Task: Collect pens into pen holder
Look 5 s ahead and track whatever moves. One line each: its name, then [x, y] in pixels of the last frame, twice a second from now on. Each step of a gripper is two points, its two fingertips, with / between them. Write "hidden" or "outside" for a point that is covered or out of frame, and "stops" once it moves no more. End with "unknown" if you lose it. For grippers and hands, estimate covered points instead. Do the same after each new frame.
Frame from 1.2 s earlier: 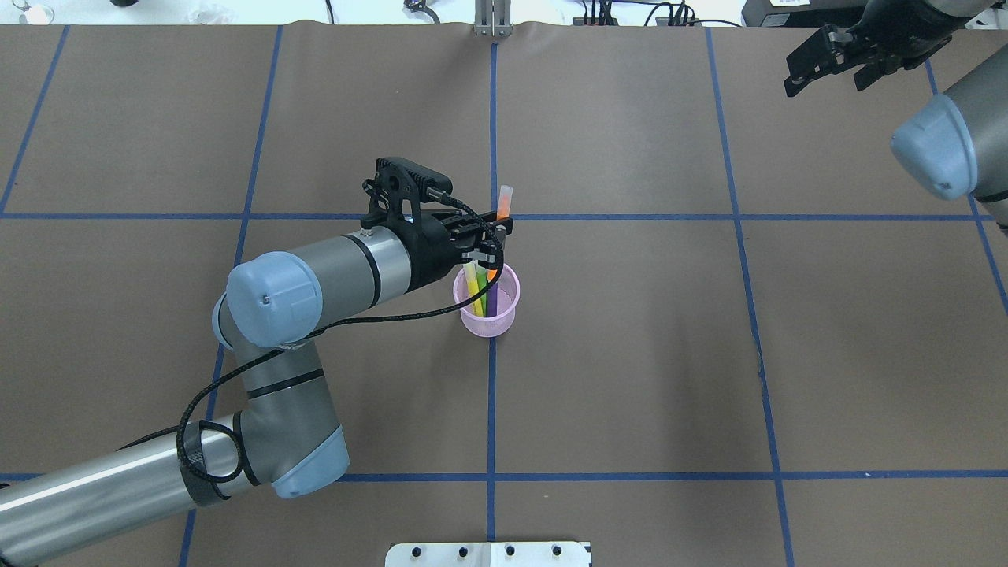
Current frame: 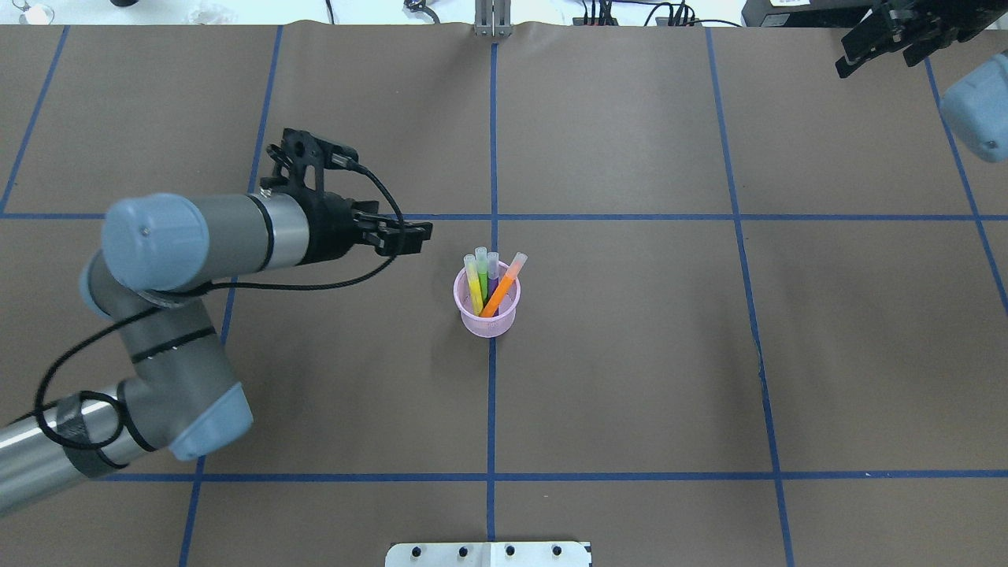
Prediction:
robot's left gripper: [355, 201]/[405, 221] [205, 184]/[261, 208] [12, 150]/[70, 182] outside outside outside outside stops
robot's right gripper: [856, 69]/[919, 57] [963, 90]/outside outside outside outside outside stops

